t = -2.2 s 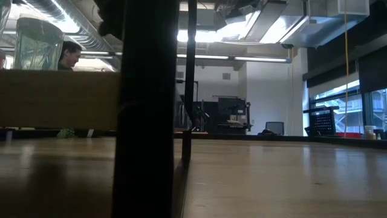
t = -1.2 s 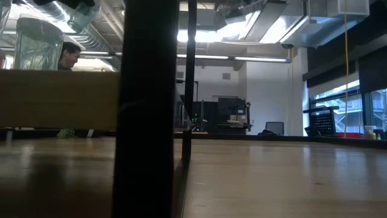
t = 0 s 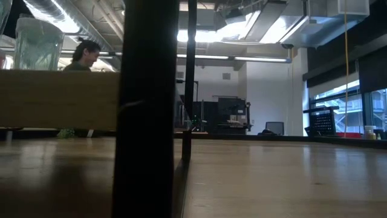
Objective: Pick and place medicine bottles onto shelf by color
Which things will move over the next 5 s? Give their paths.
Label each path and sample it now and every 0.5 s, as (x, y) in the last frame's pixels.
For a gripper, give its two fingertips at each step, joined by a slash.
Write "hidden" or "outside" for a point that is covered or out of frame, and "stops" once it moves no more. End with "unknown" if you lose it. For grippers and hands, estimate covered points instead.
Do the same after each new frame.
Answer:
translucent green medicine bottle: (38, 35) (61, 22) (85, 9) (104, 41) (111, 57) (103, 49) (101, 48) (107, 56) stops
robot's left gripper: (51, 47)/(52, 41) (51, 20)/(49, 11) (101, 7)/outside (117, 39)/(114, 34) (125, 52)/(119, 45) (115, 45)/(105, 38) (117, 42)/(104, 34) (121, 59)/(109, 51) (123, 59)/(111, 51) (120, 56)/(107, 50) (116, 62)/(102, 57)

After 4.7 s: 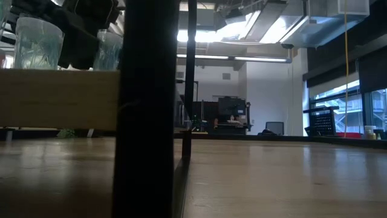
translucent green medicine bottle: (108, 56) (106, 59) (105, 61) (105, 63) (106, 64) (107, 62) (102, 62) (91, 62) (95, 65) (99, 67) (101, 67)
robot's left gripper: (121, 56)/(107, 51) (116, 62)/(102, 57) (119, 66)/(106, 60) (120, 67)/(107, 60) (120, 70)/(106, 64) (121, 66)/(108, 59) (116, 65)/(102, 59) (106, 70)/(87, 63) (115, 74)/(92, 66) (122, 75)/(96, 65) (124, 68)/(97, 56)

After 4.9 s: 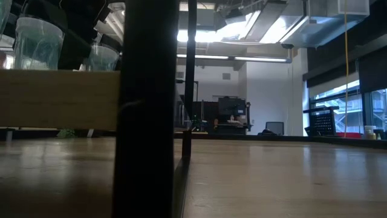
robot's left gripper: (124, 71)/(97, 60) (127, 57)/(101, 43) (129, 19)/outside outside (172, 13)/outside (157, 25)/(150, 15) (136, 32)/(131, 20) stops

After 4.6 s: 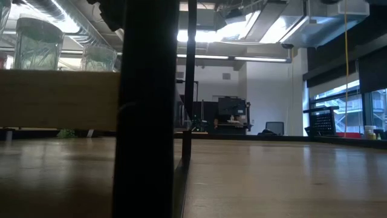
robot's left gripper: (136, 33)/(130, 21) (137, 34)/(131, 23) (137, 34)/(132, 23) (142, 22)/(132, 11) (140, 24)/(130, 13) stops

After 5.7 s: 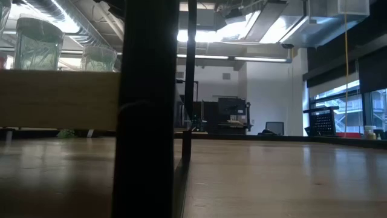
blue-labelled medicine bottle: hidden hidden hidden hidden hidden (253, 75) (194, 90) (173, 111) (173, 121) (173, 126) (173, 126)
robot's left gripper: (141, 23)/(130, 13) (141, 23)/(131, 12) (141, 23)/(131, 12) (141, 23)/(131, 12) (146, 25)/(138, 15) (143, 16)/(137, 4) outside outside outside outside outside
robot's right gripper: outside outside outside outside (373, 80)/(372, 90) (256, 74)/(258, 80) (190, 90)/(192, 94) (173, 115)/(174, 118) (171, 114)/(173, 117) (170, 85)/(173, 91) (185, 10)/(185, 22)

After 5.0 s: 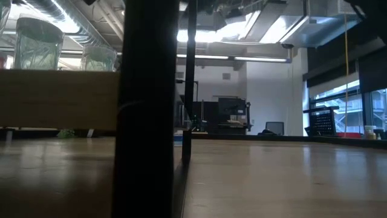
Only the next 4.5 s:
robot's left gripper: outside (132, 25)/(130, 16) (152, 46)/(153, 39) (158, 55)/(160, 49) (159, 55)/(160, 49) (163, 66)/(167, 56) (174, 100)/(178, 95) (173, 114)/(176, 113) stops
robot's right gripper: (185, 10)/(185, 22) outside outside outside stops

